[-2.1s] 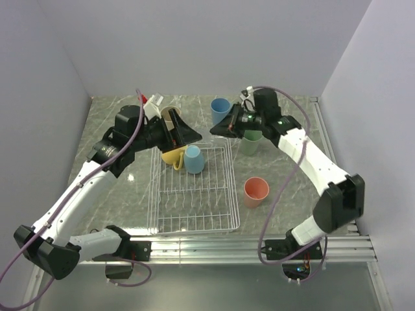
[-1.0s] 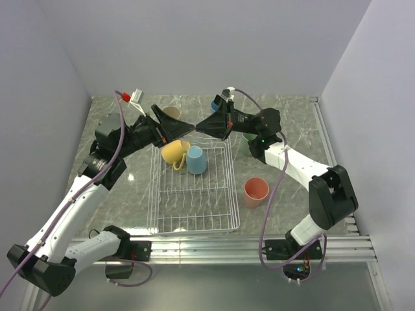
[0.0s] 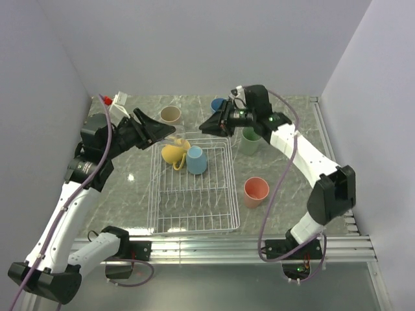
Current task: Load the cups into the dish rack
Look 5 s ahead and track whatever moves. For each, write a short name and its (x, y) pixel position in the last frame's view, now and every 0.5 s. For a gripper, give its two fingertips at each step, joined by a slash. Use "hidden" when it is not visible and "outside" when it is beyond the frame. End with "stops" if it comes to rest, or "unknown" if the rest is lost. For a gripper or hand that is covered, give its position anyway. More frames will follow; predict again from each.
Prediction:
small clear glass: (174, 137) (171, 141) (168, 146) (167, 147) (165, 149) (162, 151) (159, 153) hidden hidden hidden hidden
robot's left gripper: (167, 132)/(174, 127) (162, 136)/(169, 132) (160, 141)/(167, 137) (158, 142)/(166, 139) (156, 144)/(165, 140) (155, 144)/(163, 141) (150, 148)/(160, 144) (162, 157)/(175, 155) (166, 170)/(179, 169) (162, 177)/(174, 176) (159, 177)/(180, 174)
robot's right gripper: (199, 128)/(201, 131) (200, 135)/(200, 135) (195, 142)/(195, 142) (197, 147)/(197, 147) (186, 146)/(186, 146) (180, 143)/(180, 143) (196, 126)/(203, 127) (236, 118)/(245, 120) (255, 137)/(263, 140) (253, 139)/(260, 142) (253, 145)/(260, 147)

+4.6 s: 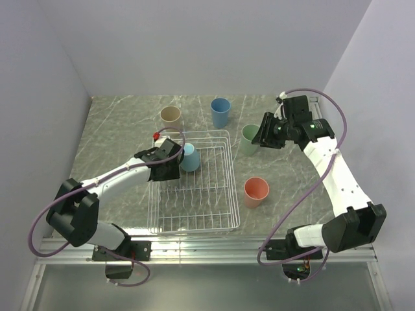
green cup: (251, 139) (251, 139) (251, 139) (251, 139) (249, 139) (246, 124) (227, 106) (203, 100) (191, 112) (187, 122) (190, 113)
robot's left gripper: (162, 177)/(174, 175) (159, 177)/(181, 173) (153, 165)/(176, 159) (144, 162)/(167, 153) (136, 174)/(159, 164) (140, 160)/(162, 150) (166, 119)/(176, 110) (182, 121)/(180, 117) (178, 124)/(176, 122) (178, 126)/(177, 124) (179, 120)/(182, 116)
robot's right gripper: (253, 142)/(260, 144) (253, 145)/(260, 147) (253, 142)/(261, 145) (252, 132)/(264, 136) (254, 135)/(266, 138) (259, 139)/(259, 139) (244, 96)/(244, 96) (213, 110)/(213, 111) (198, 120)/(198, 121) (194, 130)/(194, 131) (222, 112)/(232, 126)

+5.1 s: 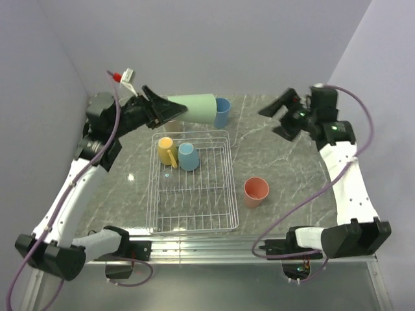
green cup: (192, 108) (220, 135) (208, 144) (208, 146) stops
coral cup: (255, 192) (255, 192) (255, 192) (255, 192) (255, 192) (255, 192) (255, 191) (255, 189) (256, 174) (241, 127) (230, 124)
robot's left gripper: (180, 112)/(186, 107) (210, 131)/(226, 132) (198, 140)/(214, 142) (202, 139)/(218, 141) (201, 137)/(222, 140) (202, 130)/(225, 133) (190, 104)/(214, 103) (189, 122)/(213, 121) (189, 118)/(212, 116) (203, 127)/(212, 125) (206, 127)/(210, 125)
robot's right gripper: (258, 112)/(271, 129) (269, 143)/(285, 158) (270, 150)/(287, 164) (268, 157)/(285, 170) (266, 167)/(284, 179) (265, 166)/(283, 177) (259, 186)/(277, 194) (262, 191)/(269, 195) (271, 179)/(272, 179) (249, 131)/(250, 131) (237, 132)/(237, 133)

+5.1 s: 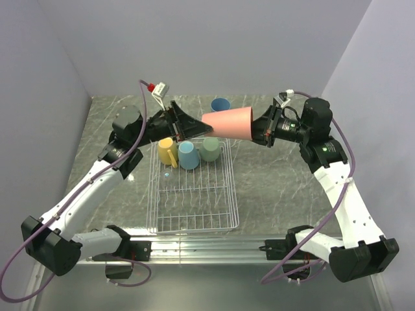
coral cup: (228, 124) (228, 123) (228, 126) (226, 126) (219, 132) (194, 148) (185, 160) (182, 170) (184, 171) stops
robot's left gripper: (205, 129)/(211, 127) (208, 128)/(210, 126) (212, 127)/(212, 125) (213, 126)/(214, 125) (202, 119)/(209, 117) (177, 147)/(192, 146) (172, 156)/(188, 157) (171, 163)/(187, 165) (172, 164)/(195, 167) (182, 150)/(205, 148) (174, 156)/(198, 153)
robot's right gripper: (237, 131)/(237, 132) (236, 131)/(236, 131) (234, 134)/(234, 135) (232, 134)/(232, 134) (247, 133)/(260, 147) (258, 157)/(277, 168) (258, 157)/(276, 168) (256, 146)/(275, 156) (247, 120)/(265, 130) (225, 105)/(239, 115) (217, 103)/(228, 110)

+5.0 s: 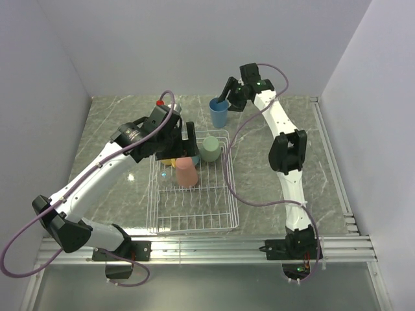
tall blue cup: (219, 113) (219, 115) (228, 102) (229, 100) (218, 112) (207, 120) (206, 122) (209, 132) (215, 156) (214, 163) (205, 166)
robot's left gripper: (174, 156)/(198, 153) (169, 157)/(193, 153) (168, 144)/(192, 140) (190, 121)/(198, 113) (201, 128)/(203, 120) (198, 128)/(197, 123) (197, 130)/(199, 125) (196, 131)/(208, 128) (200, 154)/(214, 155) (203, 160)/(217, 163) (197, 163)/(213, 166)
robot's right gripper: (217, 103)/(228, 110) (226, 120)/(227, 120) (239, 103)/(239, 104) (230, 114)/(230, 114) (220, 117)/(220, 118) (207, 128)/(207, 128) (210, 126)/(214, 139) (255, 141)/(265, 156) (257, 155)/(267, 169) stops

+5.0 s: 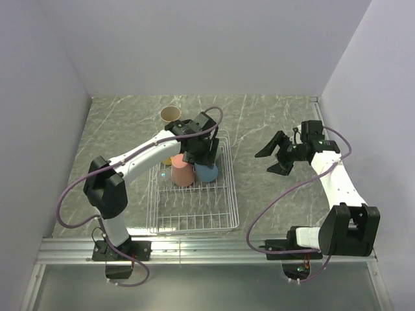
beige cup: (171, 120) (171, 120) (171, 120) hidden (171, 120) (171, 120) (171, 120) (173, 121) (163, 96) (190, 114) (199, 119)
robot's left gripper: (196, 164)/(212, 167) (202, 161)/(218, 164) (198, 162)/(219, 167) (201, 147)/(224, 151) (159, 120)/(180, 114) (150, 121)/(169, 115) (157, 120)/(169, 116) (166, 120)/(166, 120) (145, 91)/(145, 91) (179, 119)/(179, 119) (187, 123)/(187, 123)
robot's right gripper: (256, 156)/(267, 169) (256, 155)/(267, 169) (256, 155)/(267, 169) (256, 157)/(267, 170) (256, 160)/(267, 172) (256, 164)/(267, 177) (257, 167)/(268, 179) (258, 167)/(270, 180) (253, 130)/(257, 147) (226, 106)/(225, 125) (221, 109)/(219, 128)

